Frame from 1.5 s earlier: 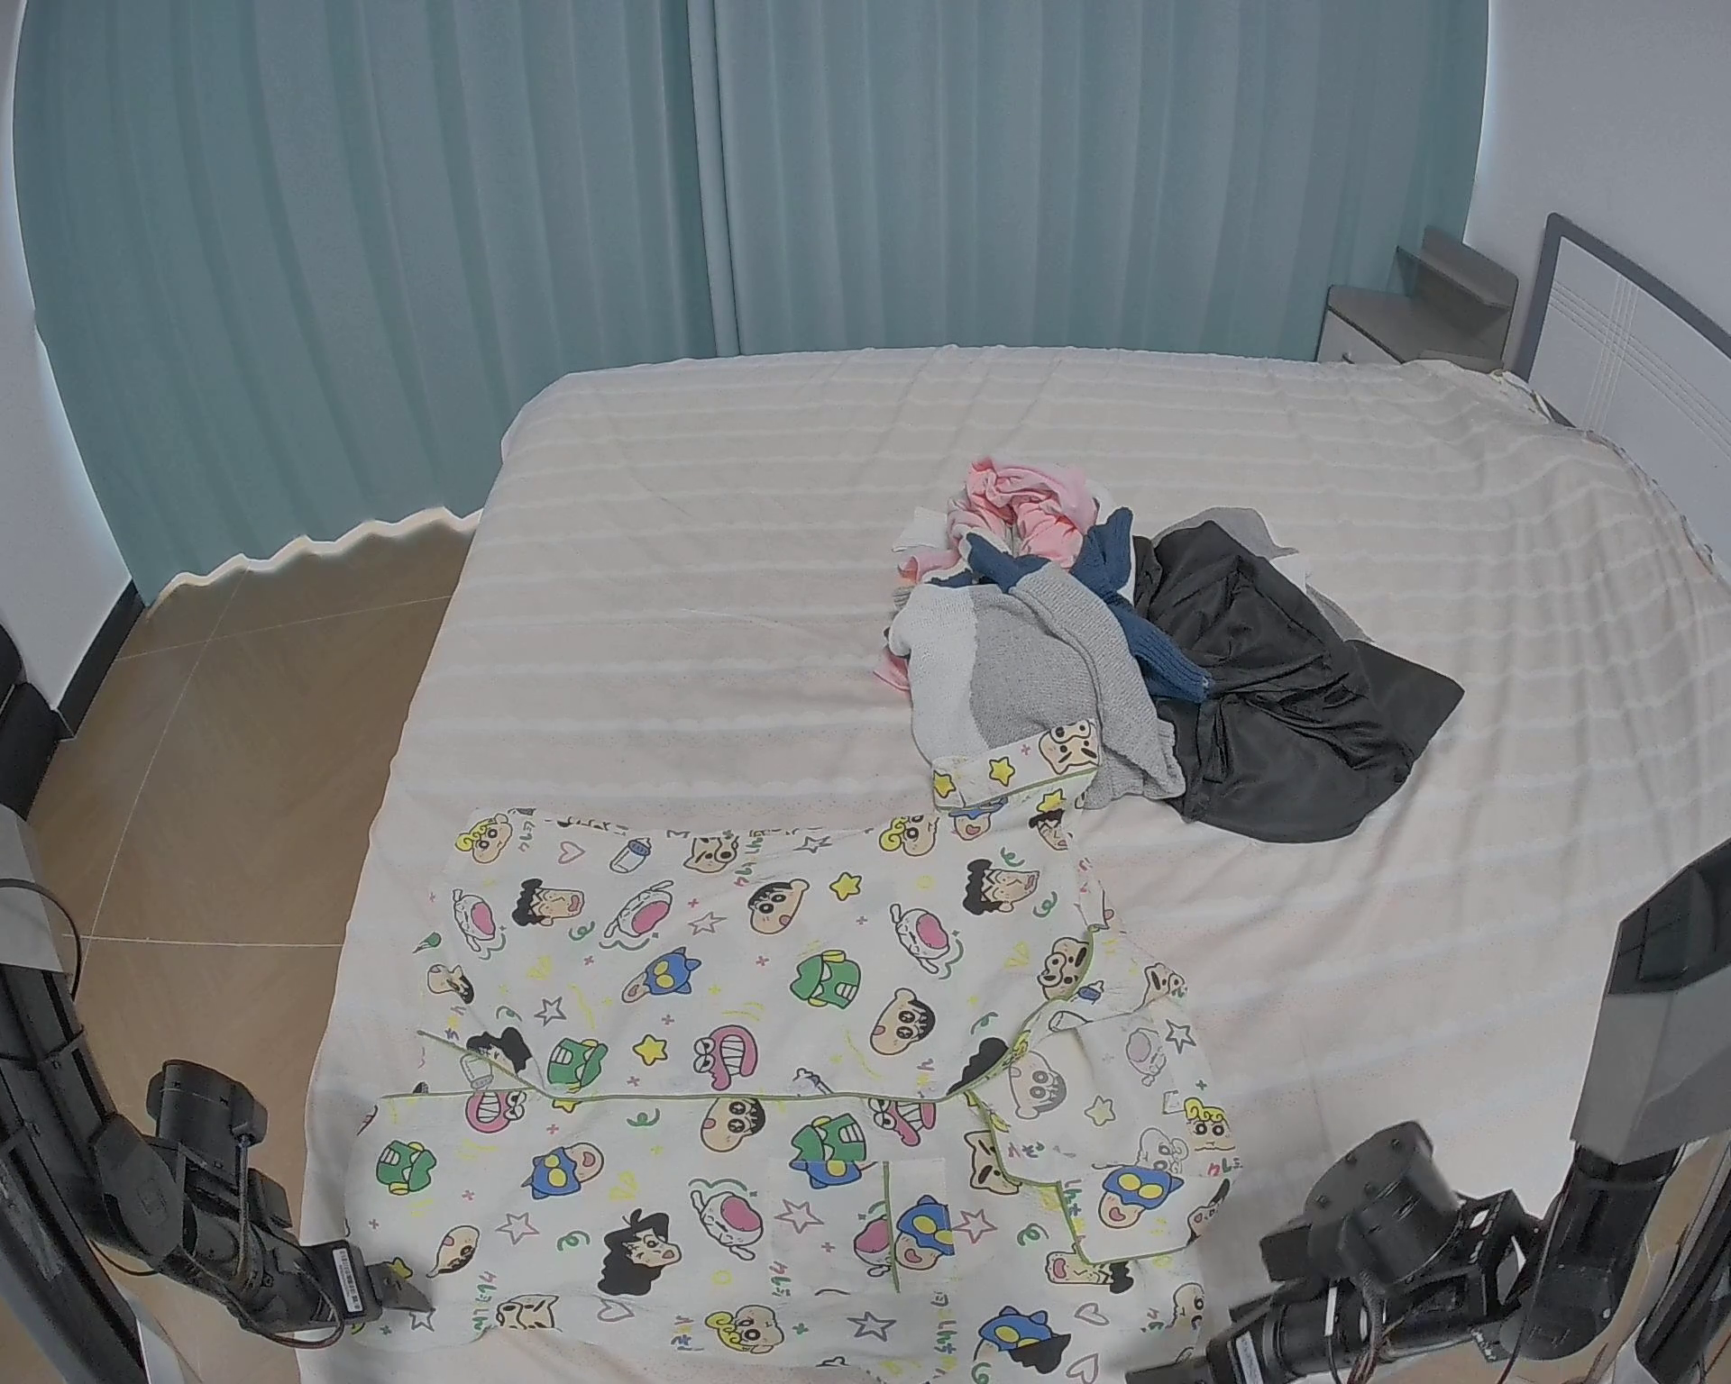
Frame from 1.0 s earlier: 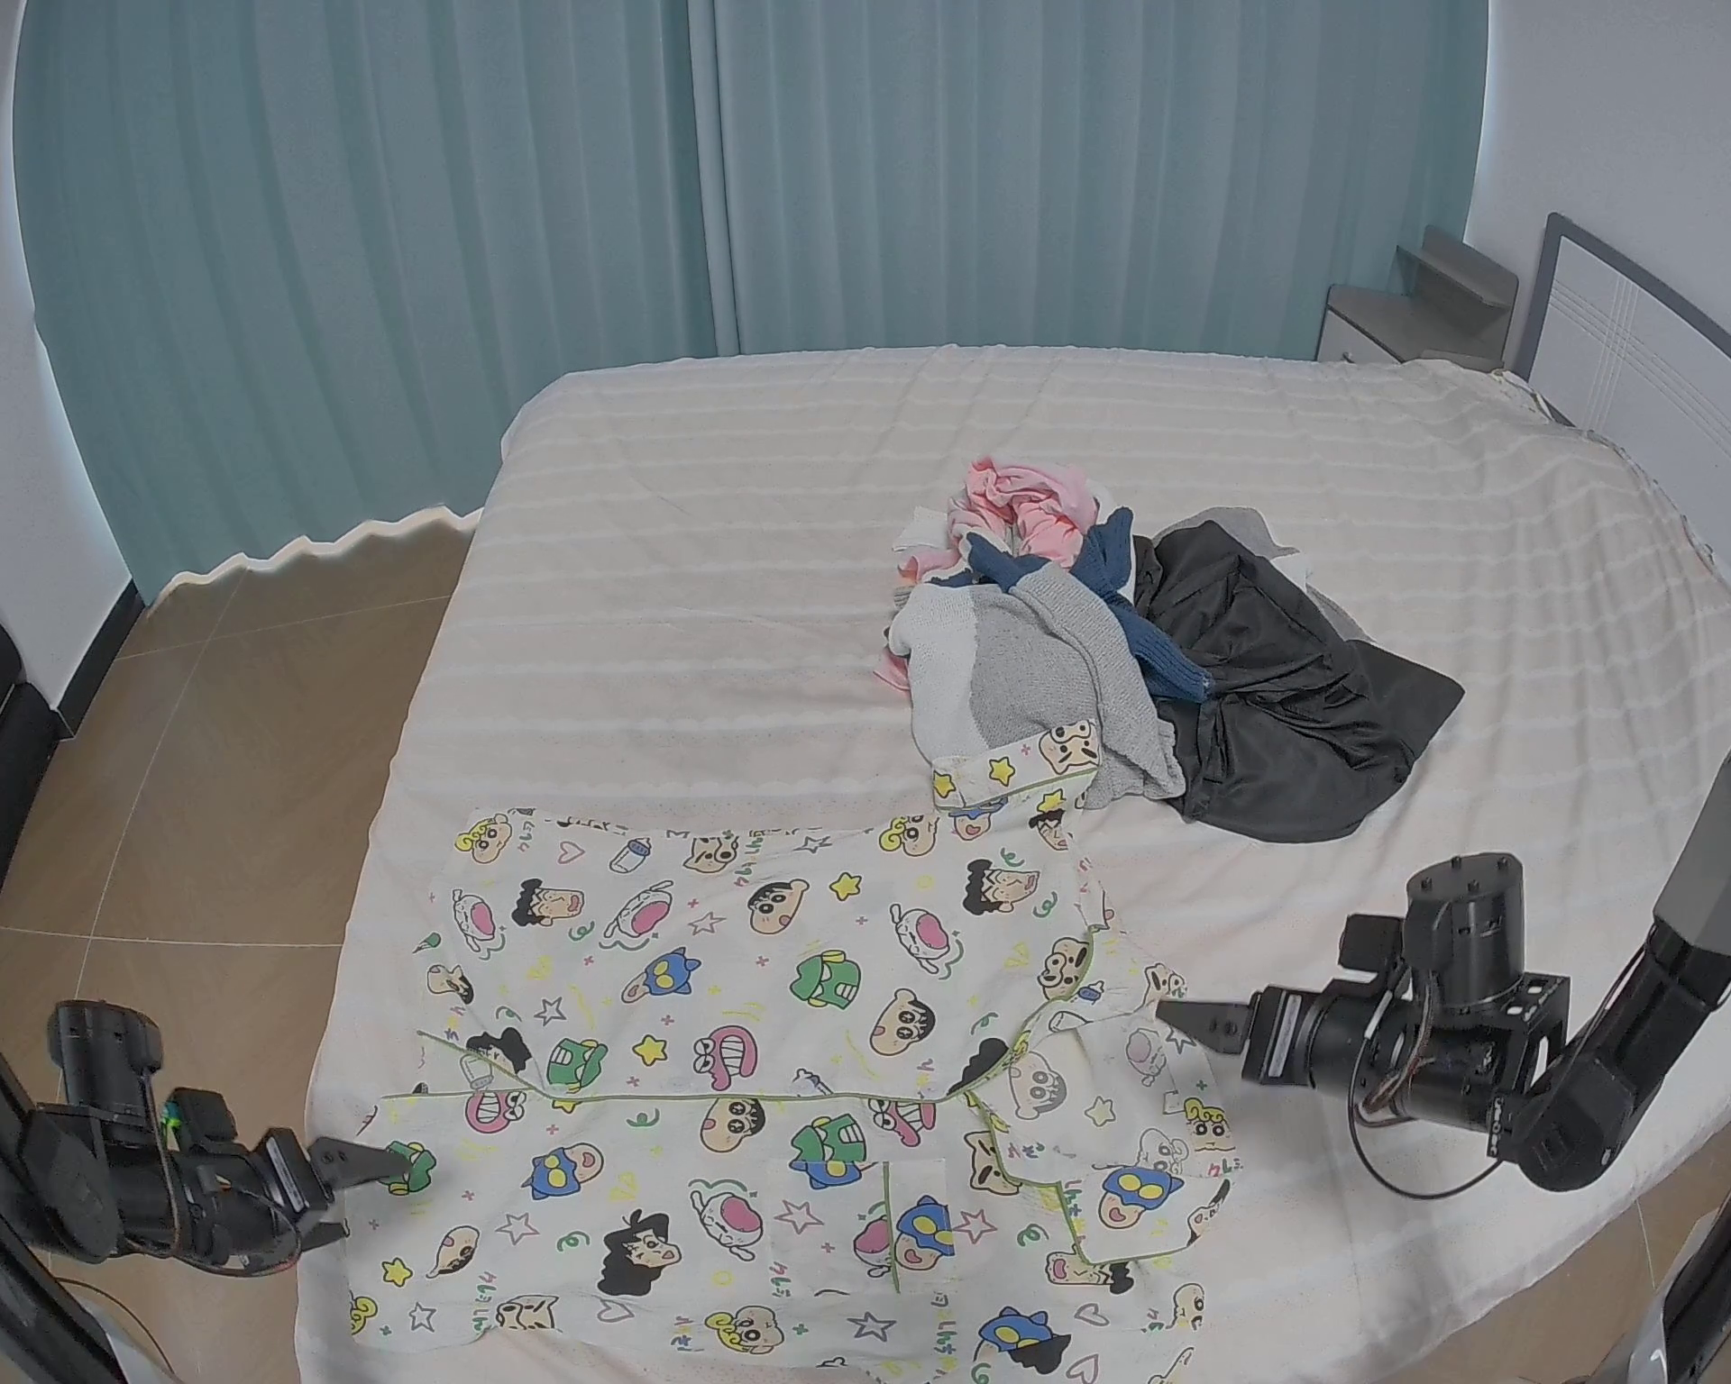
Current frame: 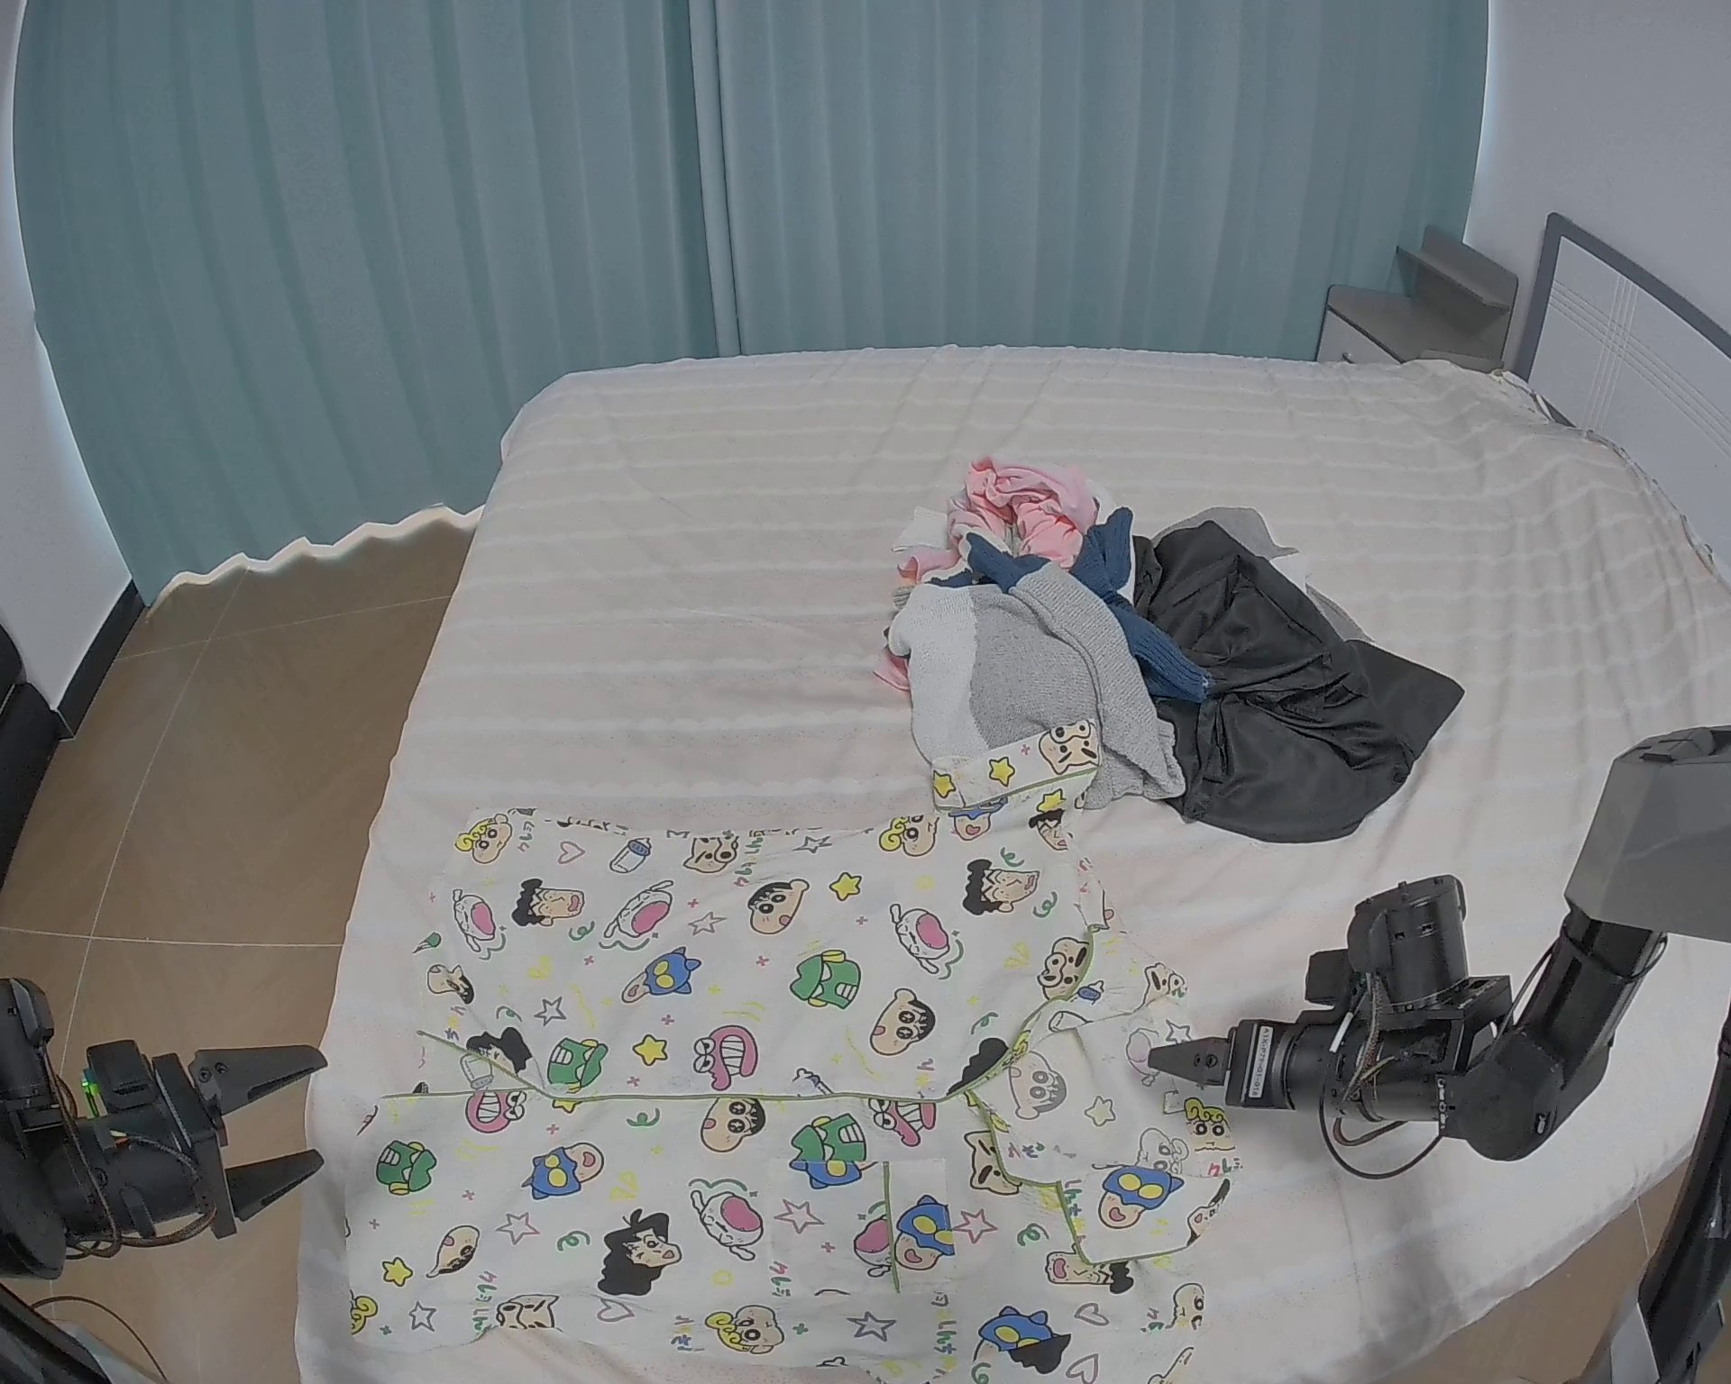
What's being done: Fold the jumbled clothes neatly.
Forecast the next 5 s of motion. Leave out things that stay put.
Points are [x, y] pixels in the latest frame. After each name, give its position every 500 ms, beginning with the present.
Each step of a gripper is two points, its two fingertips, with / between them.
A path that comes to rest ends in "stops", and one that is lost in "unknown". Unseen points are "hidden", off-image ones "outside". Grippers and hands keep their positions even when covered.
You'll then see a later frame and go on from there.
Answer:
white cartoon-print pajama shirt: [806, 1092] [806, 1092] [806, 1092] [806, 1092] [808, 1092] [817, 1091] [835, 1088] [859, 1087] [869, 1079] [870, 1065] [869, 1022]
robot's left gripper: [313, 1156]/[312, 1062] [321, 1165]/[317, 1069] [321, 1166]/[317, 1069] [321, 1167]/[317, 1070] [321, 1167]/[318, 1071] [321, 1167]/[317, 1071] [321, 1168]/[318, 1071] [322, 1170]/[318, 1072] [323, 1171]/[319, 1073] [338, 1202]/[336, 1107] [347, 1214]/[348, 1130]
robot's right gripper: [1153, 1043]/[1252, 1053] [1117, 1046]/[1216, 1052] [1112, 1045]/[1209, 1052] [1120, 1047]/[1208, 1067] [1169, 1061]/[1174, 1062] [1222, 1039]/[1227, 1041] [1261, 1032]/[1265, 1033] [1295, 1012]/[1299, 1014] [1304, 1011]/[1330, 1022] [1254, 1074]/[1343, 1094] [1181, 1154]/[1284, 1155]

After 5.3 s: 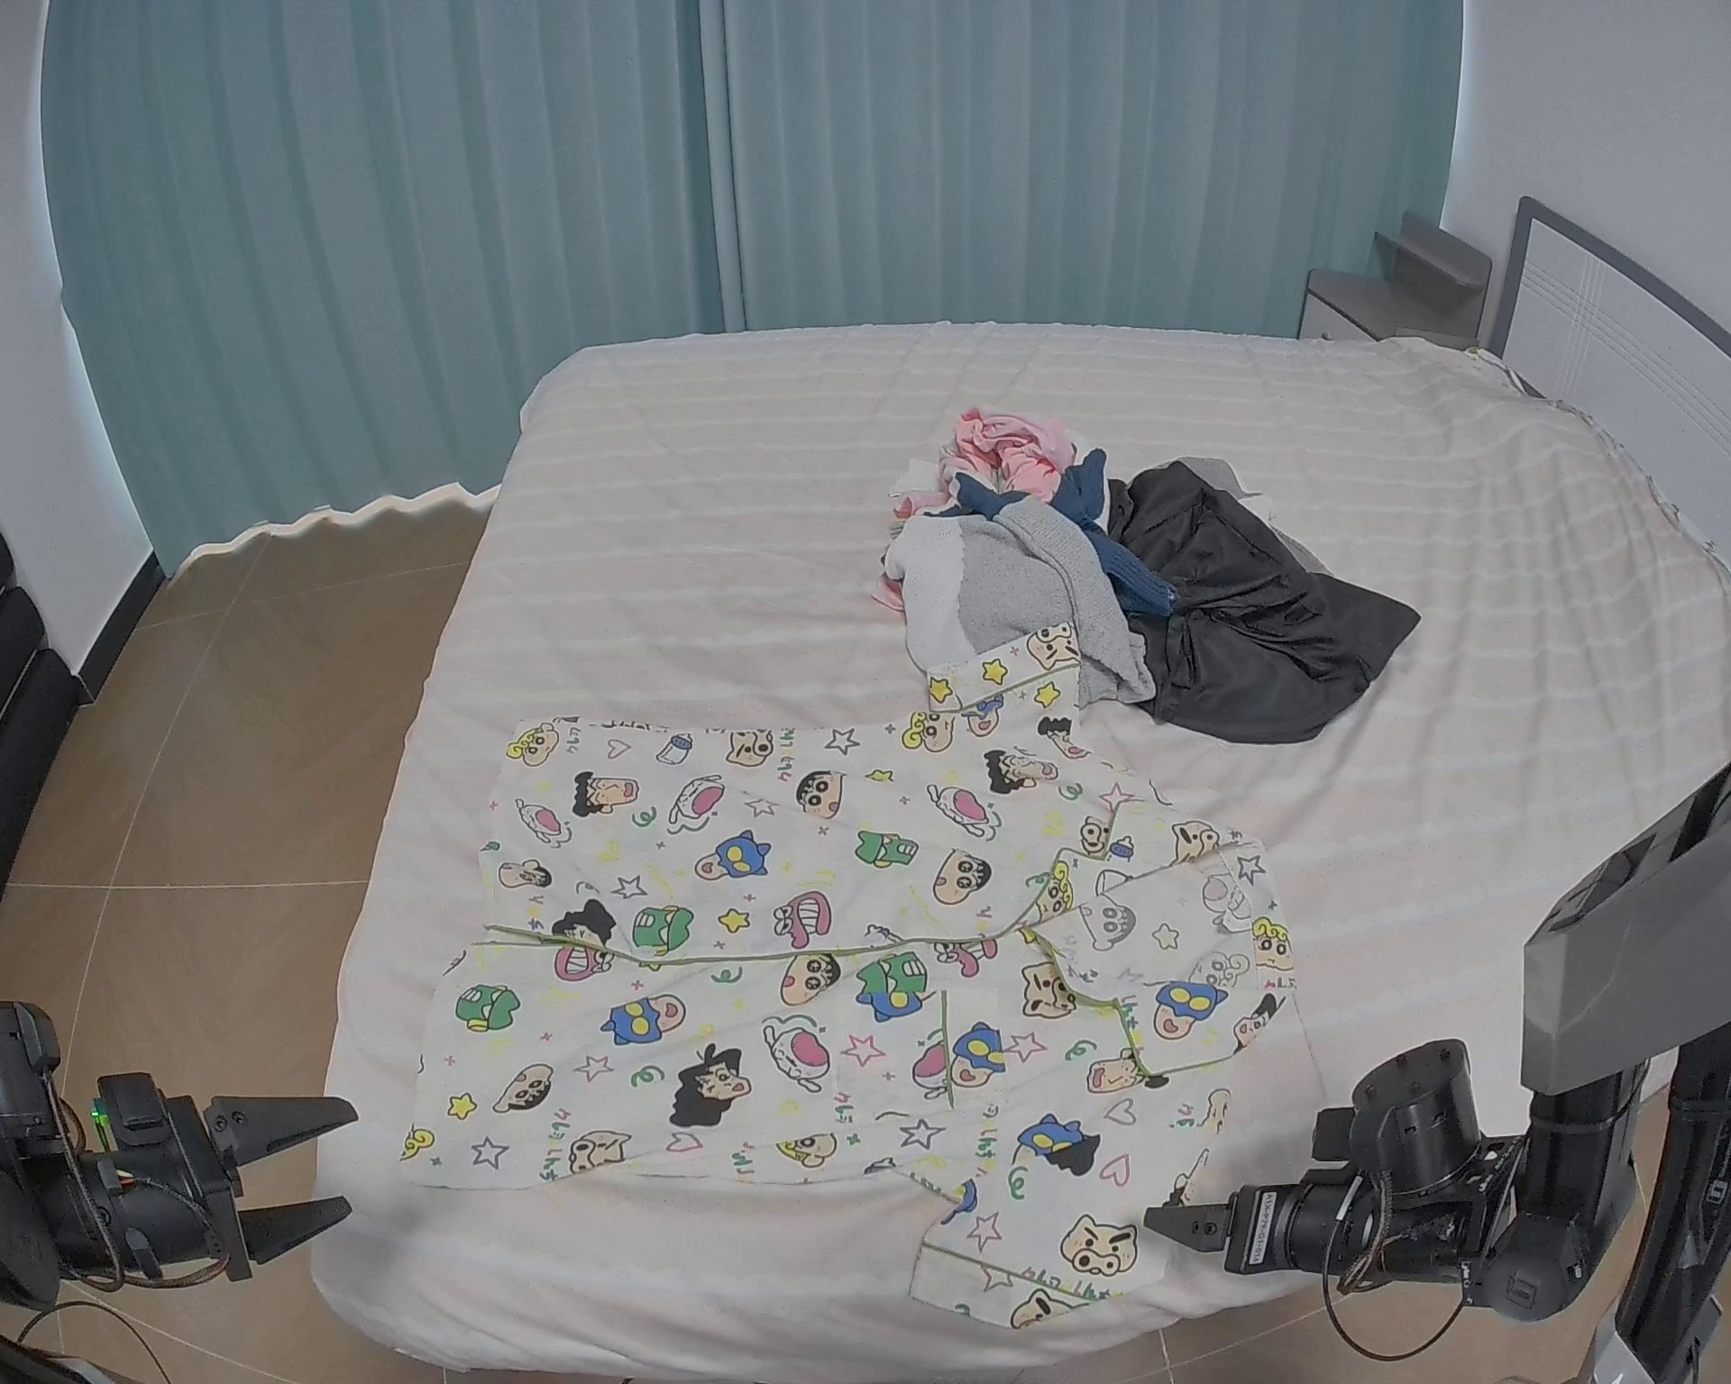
white cartoon-print pajama shirt: [865, 970] [860, 903] [860, 895] [861, 888] stops
robot's left gripper: [343, 1205]/[344, 1117] [330, 1184]/[330, 1091] [328, 1182]/[326, 1086] [328, 1184]/[327, 1087] [329, 1184]/[327, 1087] [328, 1184]/[327, 1087] [328, 1183]/[327, 1086] [328, 1183]/[327, 1086] [323, 1185]/[343, 1093] [379, 1161]/[438, 1068] [440, 1091]/[501, 995]
robot's right gripper: [1153, 1201]/[1259, 1197] [1089, 1220]/[1194, 1216] [1063, 1153]/[1165, 1159] [1035, 1164]/[1137, 1166] [1033, 1168]/[1135, 1169] [1029, 1138]/[1130, 1142] [1017, 1110]/[1117, 1117] [1080, 1141]/[1085, 1141] [1122, 1171]/[1126, 1171] [1135, 1169]/[1139, 1169] [1137, 1158]/[1142, 1158]

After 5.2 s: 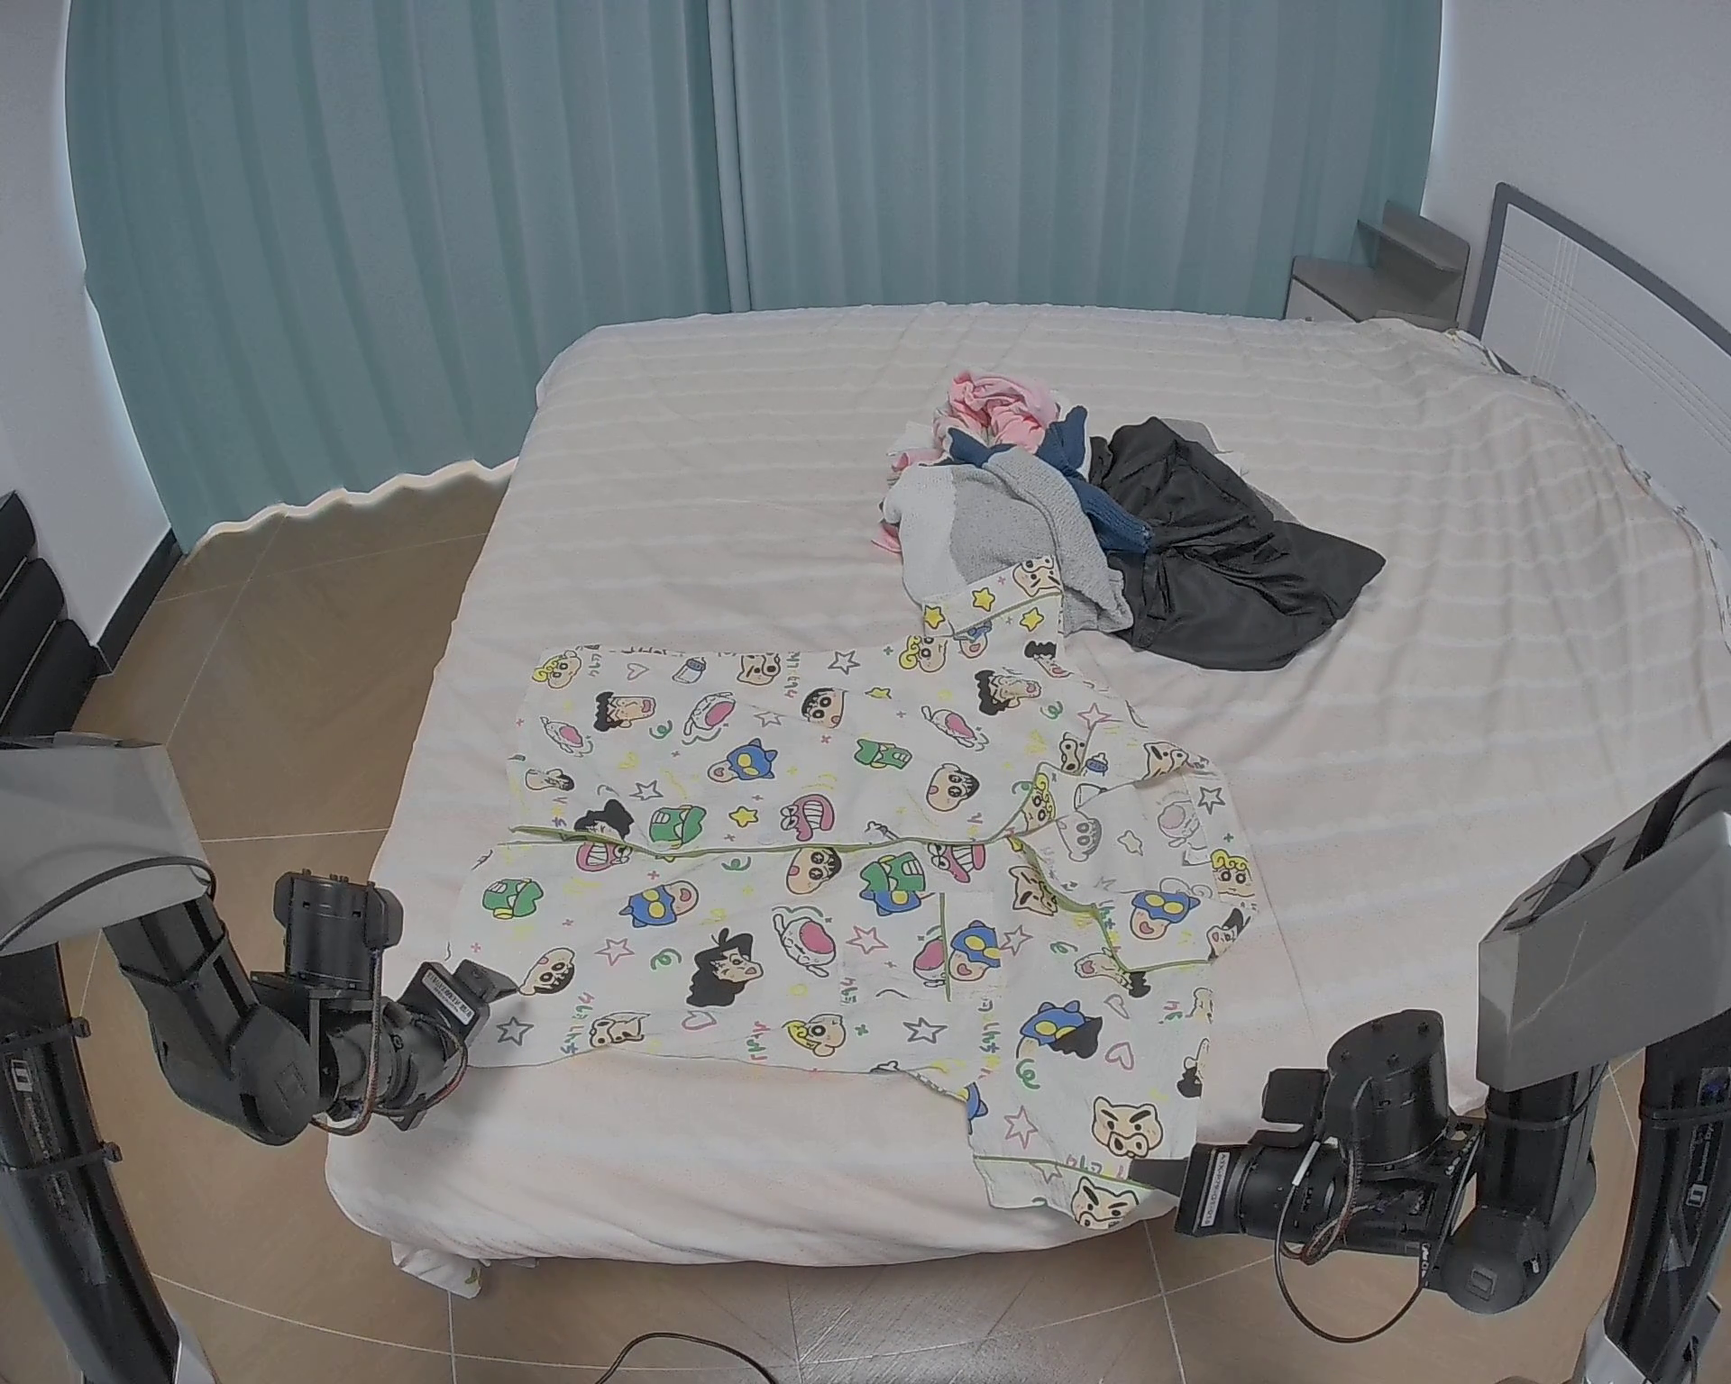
white cartoon-print pajama shirt: [868, 881] [868, 881] [865, 884] [858, 893] [850, 914] [847, 936] [848, 952] [849, 968] [849, 946] [849, 901] [846, 882]
robot's left gripper: [443, 1081]/[504, 986] [446, 1052]/[505, 962] [469, 1023]/[472, 1020] [436, 1060]/[439, 1057] [415, 1109]/[418, 1106] [415, 1151]/[419, 1148] [412, 1190]/[416, 1188] [415, 1158]/[419, 1155] [419, 1021]/[423, 1018] [440, 901]/[444, 898] [456, 880]/[459, 876]
robot's right gripper: [1136, 1155]/[1140, 1155] [1131, 1147]/[1136, 1147] [1135, 1150]/[1140, 1150] [1159, 1173]/[1164, 1173] [1161, 1184]/[1166, 1184] [1180, 1235]/[1186, 1234] [1195, 1257]/[1200, 1256] [1185, 1210]/[1191, 1209] [1208, 1122]/[1213, 1123] [1194, 1003]/[1198, 1005] [1182, 931]/[1186, 933]

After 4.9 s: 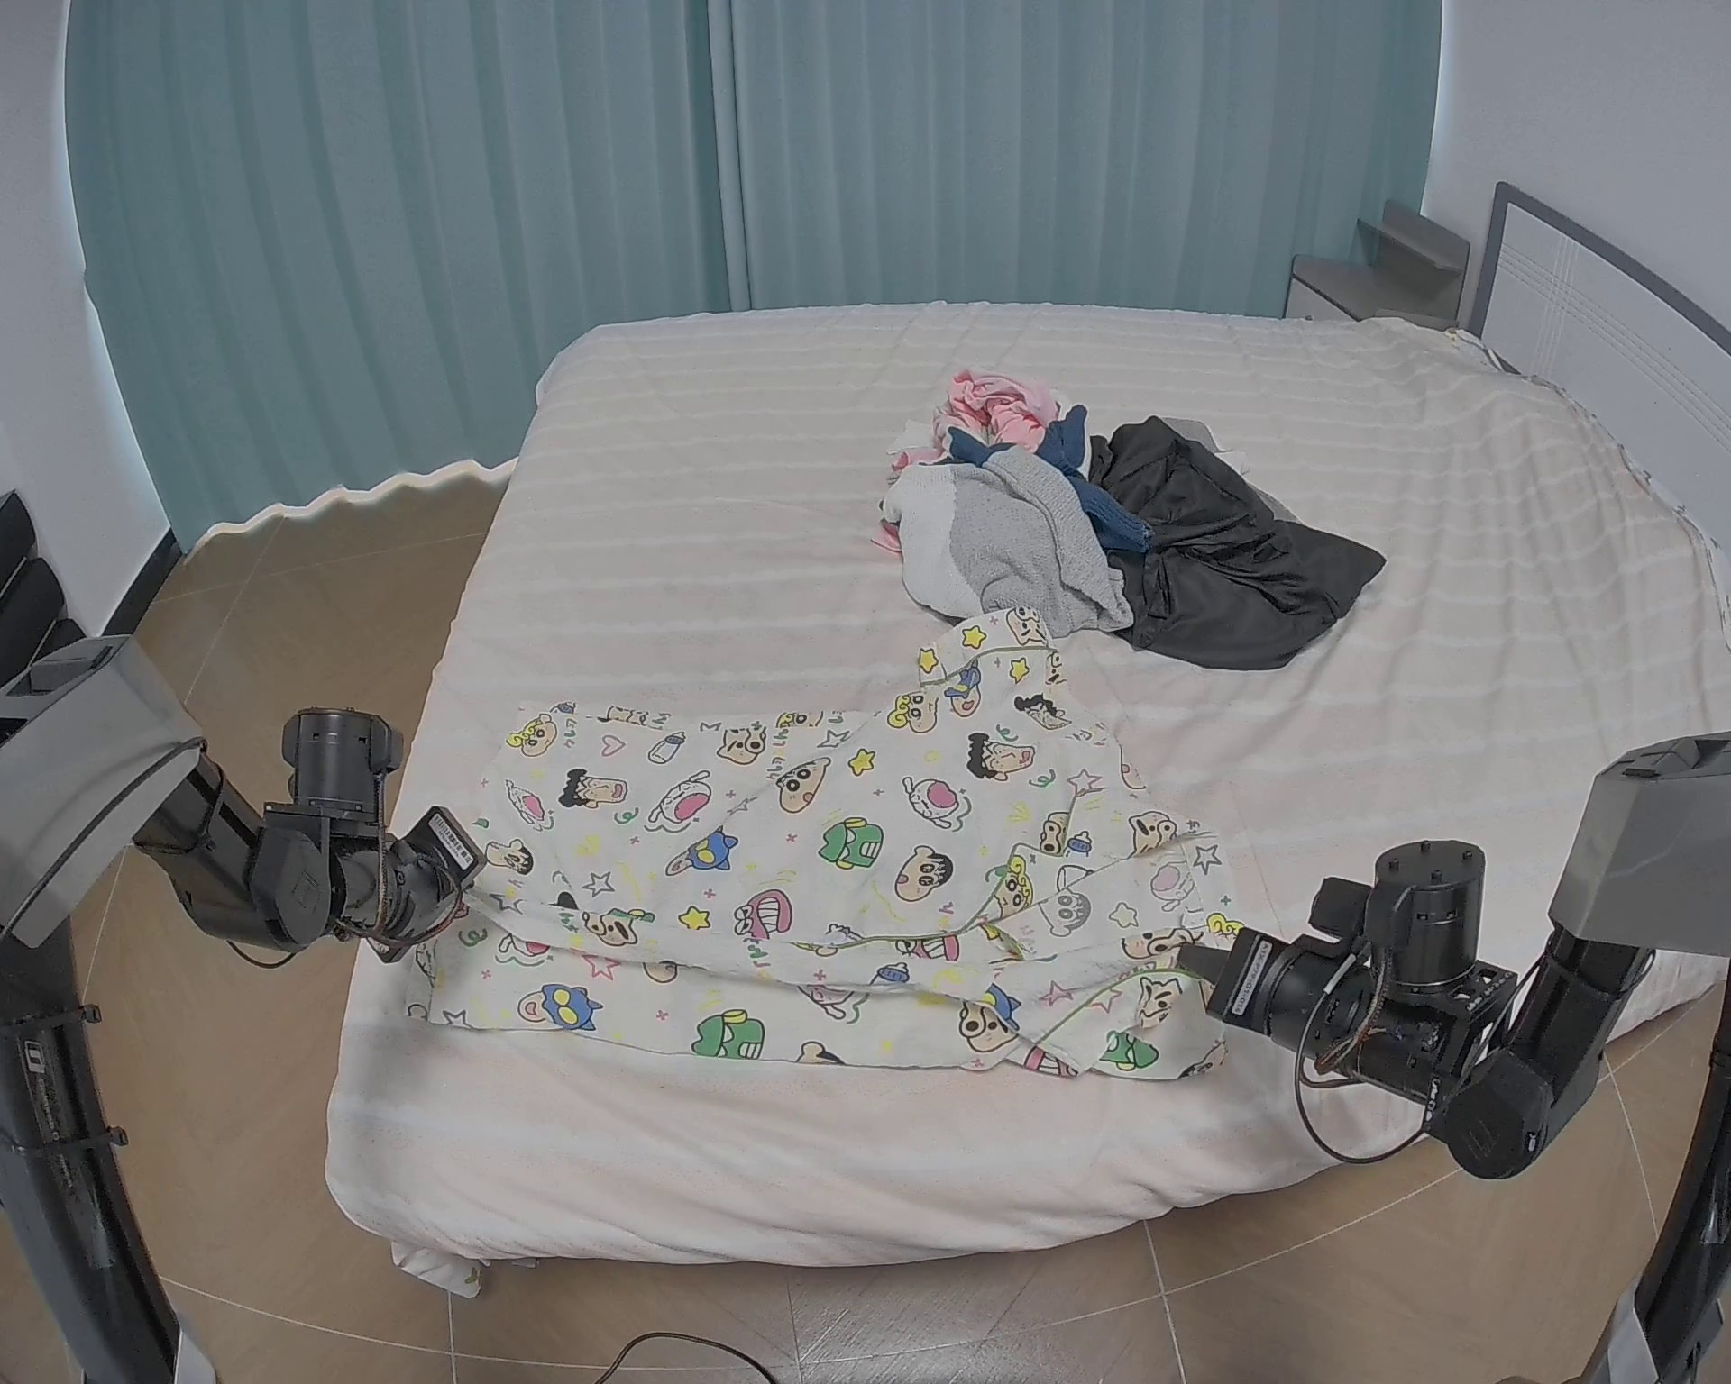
robot's left gripper: [456, 883]/[459, 879] [457, 879]/[460, 875] [460, 866]/[463, 862] [449, 877]/[471, 846] [384, 873]/[431, 770] [384, 950]/[402, 822] [384, 961]/[399, 854] [396, 1007]/[412, 901] stops
robot's right gripper: [1184, 940]/[1188, 941] [1157, 900]/[1161, 902] [1167, 896]/[1171, 898] [1153, 900]/[1182, 912] [1152, 866]/[1230, 916] [1090, 883]/[1162, 961] [1067, 925]/[1129, 1016] [1050, 914]/[1110, 1007] [1045, 907]/[1102, 1003] [1042, 900]/[1100, 993] [1071, 946]/[1075, 952]

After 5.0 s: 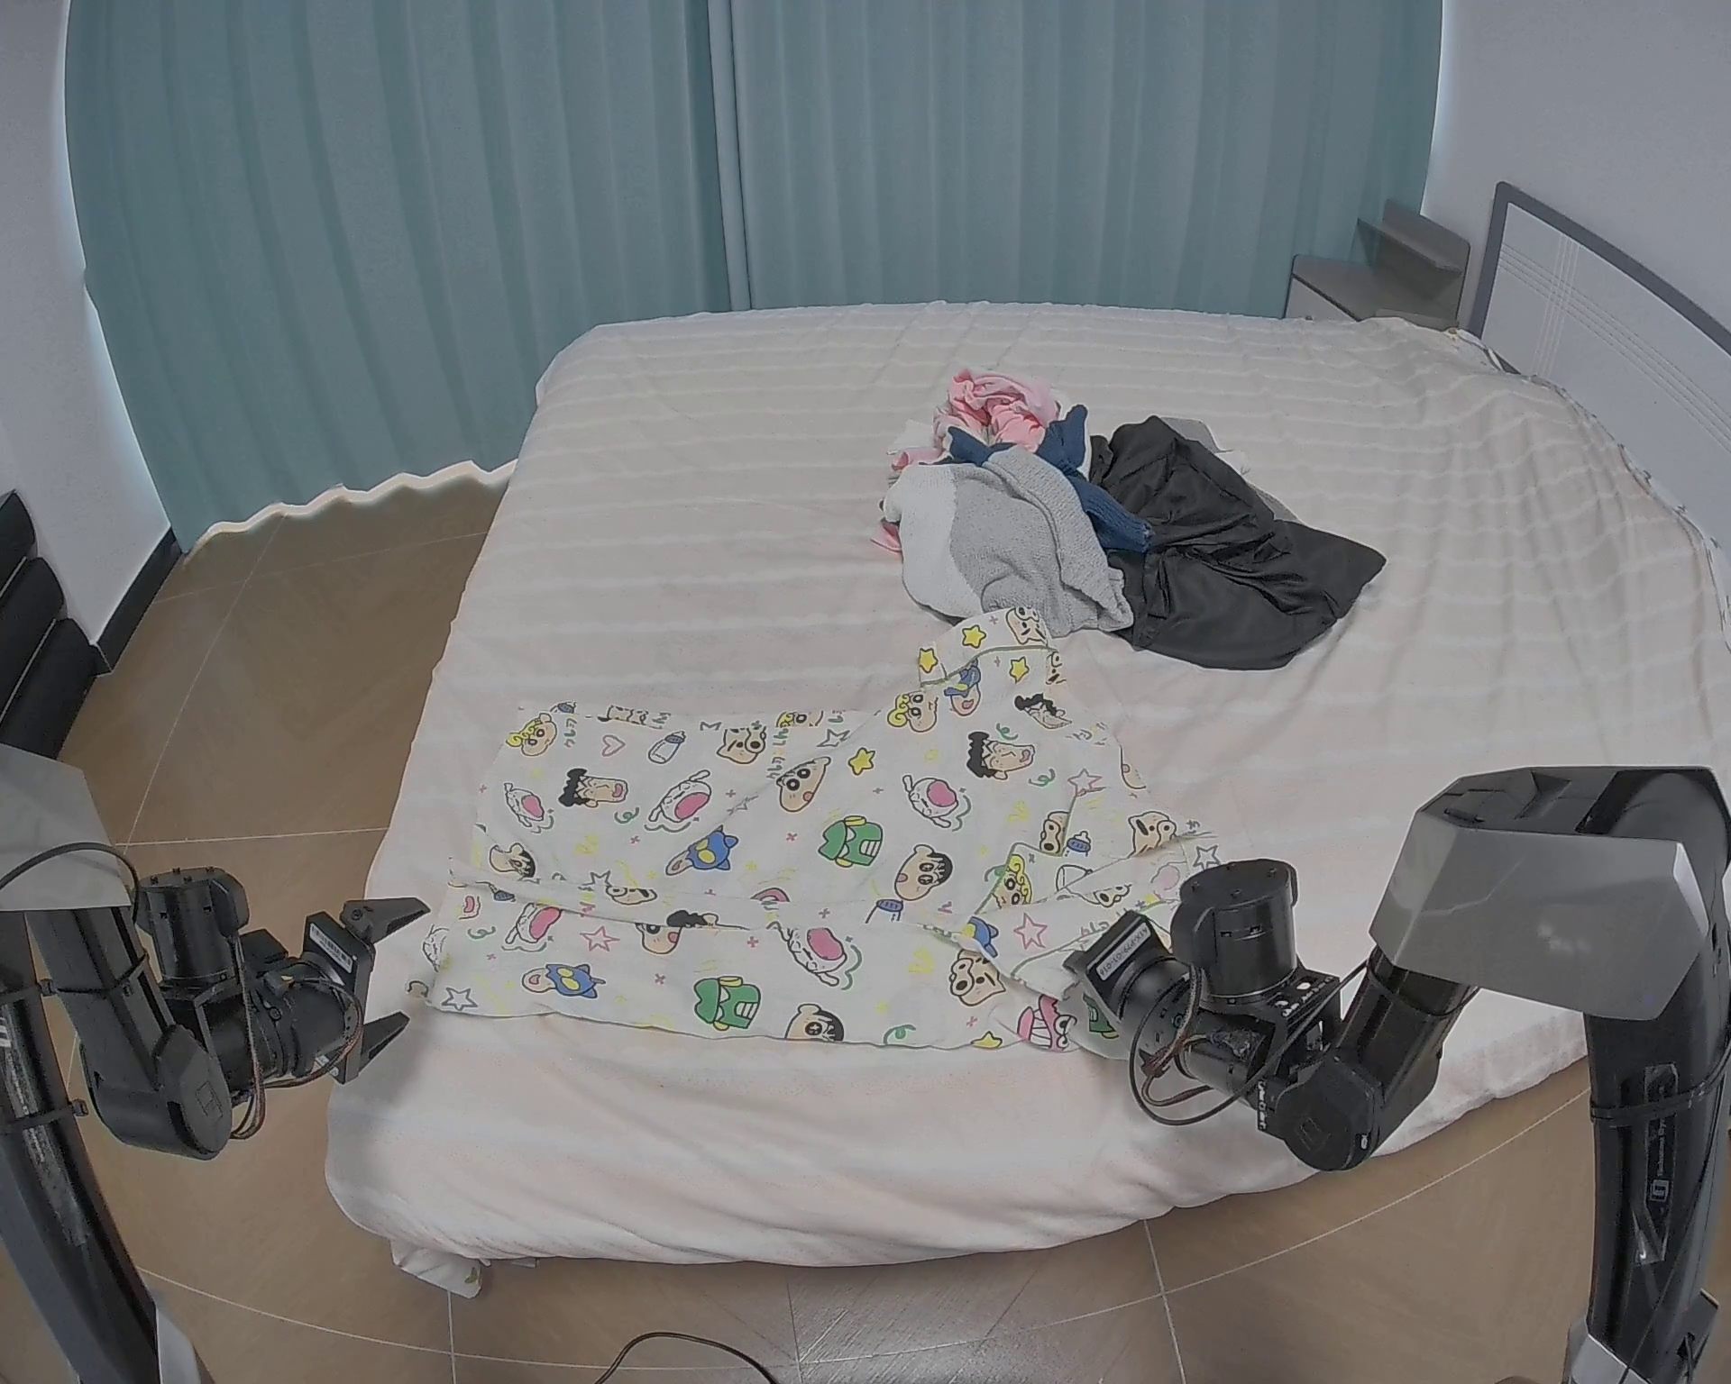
robot's right gripper: [1071, 946]/[1075, 952] [1044, 942]/[1047, 946] [1006, 963]/[1010, 967] [969, 942]/[1053, 1021] [1102, 916]/[1178, 1003] [1115, 884]/[1168, 988] [1110, 873]/[1149, 988] [1123, 928]/[1128, 942] [1130, 949]/[1132, 954] [1145, 1013]/[1149, 1017] [1144, 1031]/[1149, 1036]

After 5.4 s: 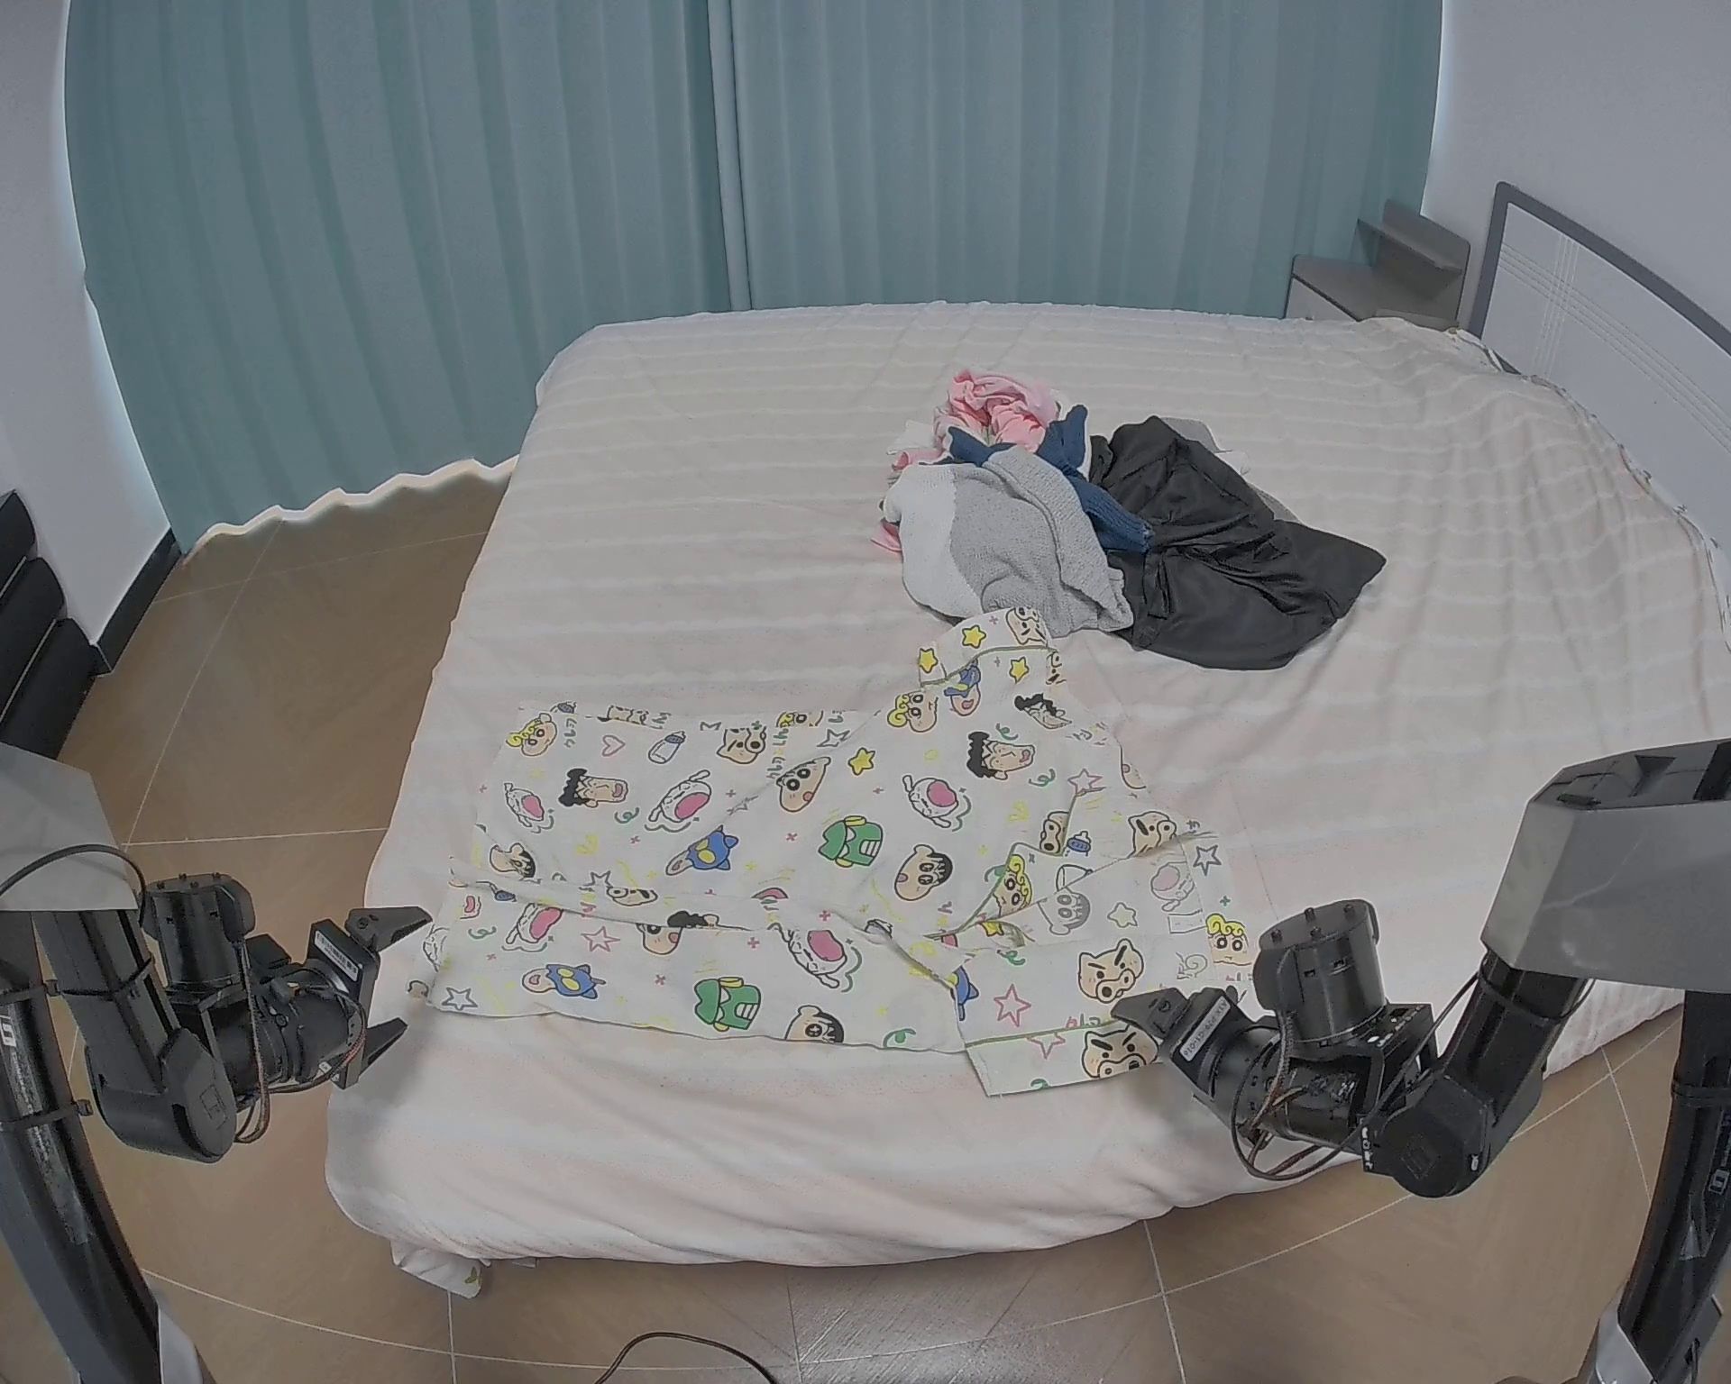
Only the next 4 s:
white cartoon-print pajama shirt: [847, 876] [847, 876] [847, 889] [847, 984] [847, 1070] [847, 1090] [847, 1127] stops
robot's left gripper: [396, 1018]/[417, 916] [394, 1018]/[419, 919] [377, 1002]/[402, 905] [377, 1006]/[401, 909] [374, 993]/[398, 897] [372, 952]/[396, 858] [362, 941]/[415, 876] [378, 977]/[455, 944] [423, 896]/[500, 881]
robot's right gripper: [1118, 998]/[1195, 1079] [1128, 908]/[1202, 997] [1151, 913]/[1229, 992] [1152, 921]/[1232, 997] [1159, 933]/[1239, 1008] [1164, 931]/[1249, 998] [1173, 942]/[1259, 1008] [1170, 948]/[1257, 1012] [1171, 974]/[1261, 1033]

